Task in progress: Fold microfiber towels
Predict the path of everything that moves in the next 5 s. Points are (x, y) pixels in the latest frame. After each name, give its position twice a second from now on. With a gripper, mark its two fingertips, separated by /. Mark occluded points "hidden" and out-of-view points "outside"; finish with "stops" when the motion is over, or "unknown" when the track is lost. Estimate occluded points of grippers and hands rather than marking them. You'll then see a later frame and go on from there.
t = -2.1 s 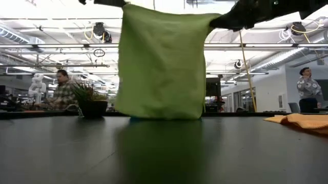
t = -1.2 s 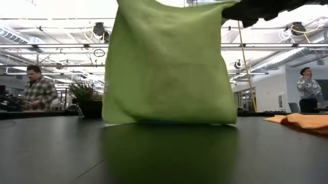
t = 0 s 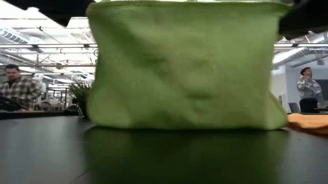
green microfiber towel: (184, 65) (184, 94) (184, 107) (185, 108) (186, 110) (184, 115) (182, 120) (182, 120) (177, 121) stops
left gripper: (93, 5)/(95, 2) (107, 55)/(108, 52) (113, 80)/(115, 77) (114, 88)/(116, 85) (115, 97)/(118, 94) (118, 102)/(121, 98) (120, 101)/(125, 98) (116, 97)/(126, 94) (114, 118)/(126, 116) (125, 92)/(135, 90) (117, 106)/(127, 104)
right gripper: (279, 33)/(280, 23) (261, 71)/(259, 64) (252, 89)/(249, 84) (250, 94)/(247, 90) (248, 99)/(245, 96) (244, 101)/(241, 99) (241, 101)/(238, 98) (239, 98)/(236, 95) (242, 115)/(238, 113) (248, 116)/(243, 113) (228, 105)/(225, 102)

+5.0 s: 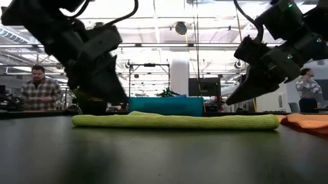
green microfiber towel: (175, 121) (168, 121) (173, 122) (180, 123) (182, 124) (187, 126) (189, 127) (190, 127) (192, 128) (189, 126) (186, 120)
left gripper: (117, 106)/(127, 104) (102, 120)/(108, 118) (109, 119)/(113, 117) (159, 87)/(161, 84) (195, 90)/(201, 84) (182, 123)/(193, 116) (182, 111)/(189, 104) (170, 126)/(182, 108) (188, 144)/(194, 119) (188, 137)/(189, 130) (192, 121)/(196, 117)
right gripper: (228, 105)/(225, 102) (238, 117)/(235, 115) (251, 124)/(246, 122) (246, 113)/(243, 109) (235, 100)/(232, 96) (234, 95)/(231, 91) (233, 94)/(230, 90) (233, 93)/(230, 90) (233, 93)/(230, 90) (237, 90)/(234, 86) (252, 78)/(245, 73)

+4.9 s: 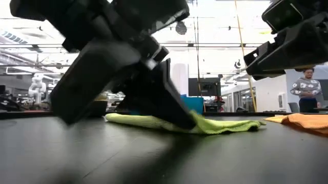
green microfiber towel: (184, 123) (190, 110) (190, 105) (186, 103) (182, 103) (176, 106) (165, 108) (152, 105) (155, 105) (162, 107) (165, 97)
left gripper: (191, 128)/(195, 124) (197, 91)/(201, 87) (196, 79)/(200, 75) (186, 74)/(190, 70) (171, 76)/(175, 71) (146, 84)/(150, 79) (110, 97)/(115, 92) (104, 84)/(108, 79) (124, 80)/(127, 77) (138, 88)/(141, 85) (128, 74)/(131, 70)
right gripper: (249, 75)/(246, 69) (267, 89)/(242, 88) (266, 118)/(238, 107) (255, 131)/(238, 114) (248, 129)/(241, 113) (241, 115)/(241, 102) (225, 98)/(226, 89) (202, 97)/(200, 91) (193, 103)/(191, 98) (195, 104)/(193, 100) (211, 97)/(209, 93)

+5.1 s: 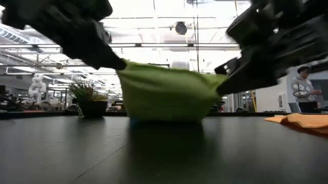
green microfiber towel: (167, 93) (164, 90) (155, 109) (152, 116) (152, 117) (152, 118) (157, 119) stops
left gripper: (122, 70)/(126, 64) (114, 54)/(117, 49) (118, 94)/(121, 91) (120, 105)/(123, 102) (120, 102)/(123, 98) (120, 99)/(123, 95) (124, 113)/(127, 109) (134, 91)/(137, 85) (133, 98)/(137, 94) (112, 130)/(120, 115) (116, 130)/(127, 114)
right gripper: (219, 95)/(217, 90) (225, 84)/(224, 77) (203, 104)/(201, 101) (195, 105)/(192, 102) (192, 95)/(189, 91) (189, 85)/(187, 81) (190, 84)/(187, 80) (194, 77)/(191, 73) (182, 99)/(178, 95) (204, 120)/(189, 113) (200, 127)/(189, 116)

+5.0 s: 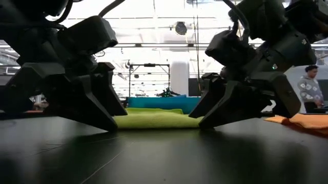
green microfiber towel: (158, 119) (158, 119) (159, 117) (159, 112) (161, 110) (164, 109) (167, 107) (167, 102) (166, 94) (166, 63) (167, 67)
left gripper: (116, 130)/(127, 114) (120, 130)/(130, 113) (120, 129)/(130, 110) (121, 121)/(127, 106) (126, 116)/(130, 104) (133, 112)/(137, 104) (139, 106)/(143, 101) (139, 93)/(143, 88) (139, 85)/(143, 81) (145, 48)/(147, 44) (147, 54)/(150, 51)
right gripper: (200, 127)/(189, 116) (200, 126)/(192, 117) (195, 118)/(192, 114) (192, 108)/(188, 103) (195, 105)/(190, 100) (202, 108)/(195, 101) (208, 110)/(200, 101) (210, 109)/(204, 94) (203, 94)/(202, 86) (188, 44)/(186, 40) (186, 53)/(184, 50)

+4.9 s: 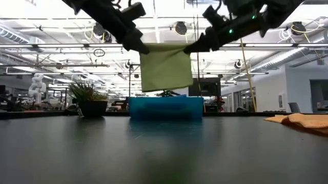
green microfiber towel: (166, 67) (169, 67) (165, 78) (163, 81) (163, 83) (164, 85) (166, 89) (163, 94) (163, 97) stops
left gripper: (147, 54)/(149, 51) (150, 55)/(152, 52) (148, 63)/(150, 60) (147, 66)/(149, 63) (145, 69)/(148, 66) (146, 72)/(148, 68) (149, 81)/(151, 79) (146, 90)/(148, 88) (143, 94)/(145, 91) (141, 69)/(147, 66) (148, 35)/(156, 30)
right gripper: (186, 53)/(183, 50) (187, 54)/(185, 51) (184, 65)/(182, 62) (184, 71)/(182, 67) (184, 69)/(182, 66) (184, 73)/(182, 70) (185, 82)/(183, 79) (181, 91)/(179, 89) (182, 96)/(180, 95) (189, 81)/(187, 78) (214, 67)/(212, 64)

